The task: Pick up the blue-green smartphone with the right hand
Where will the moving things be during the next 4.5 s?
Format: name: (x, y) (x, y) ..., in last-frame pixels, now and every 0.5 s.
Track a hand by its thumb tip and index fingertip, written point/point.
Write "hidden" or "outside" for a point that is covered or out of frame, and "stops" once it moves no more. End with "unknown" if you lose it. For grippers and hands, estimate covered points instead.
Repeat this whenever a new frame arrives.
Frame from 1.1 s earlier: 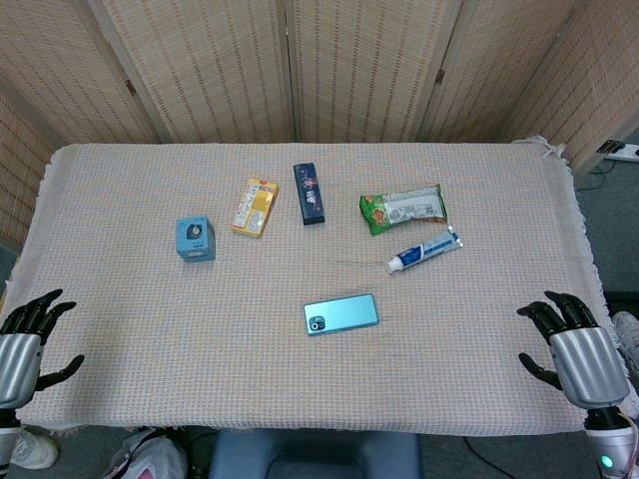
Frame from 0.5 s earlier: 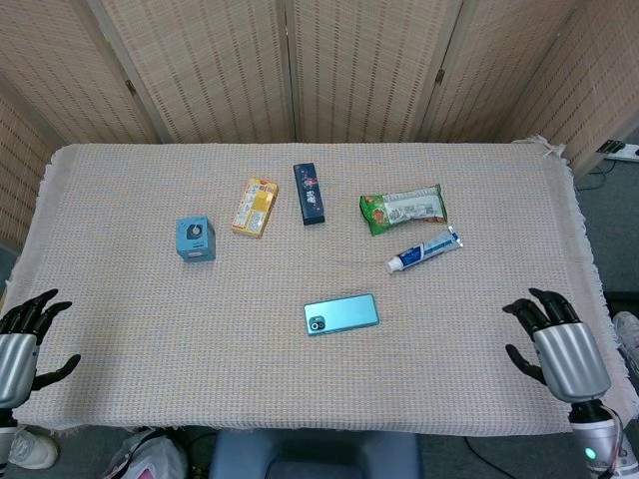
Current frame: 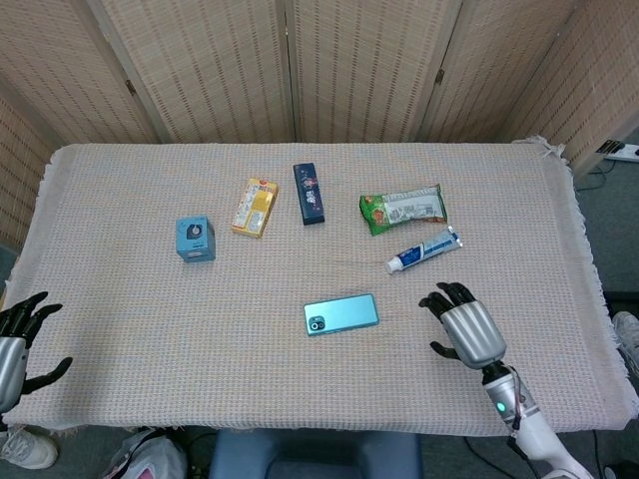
blue-green smartphone: (341, 314) (341, 314) (340, 314) (336, 311) (334, 309) (333, 300) (332, 289) stops
left robot hand: (71, 359)/(62, 305) (59, 363)/(48, 310) (53, 364)/(42, 311) (51, 365)/(39, 311) (51, 364)/(38, 311) (50, 364)/(37, 311) (48, 365)/(34, 312) (46, 366)/(32, 313) (49, 364)/(36, 311) (54, 360)/(41, 308)
right robot hand: (431, 344)/(419, 304) (374, 332)/(359, 295) (358, 329)/(344, 295) (354, 325)/(340, 294) (353, 322)/(337, 292) (351, 308)/(337, 288) (350, 294)/(338, 280) (351, 286)/(341, 272) (368, 278)/(358, 263) (390, 275)/(378, 254)

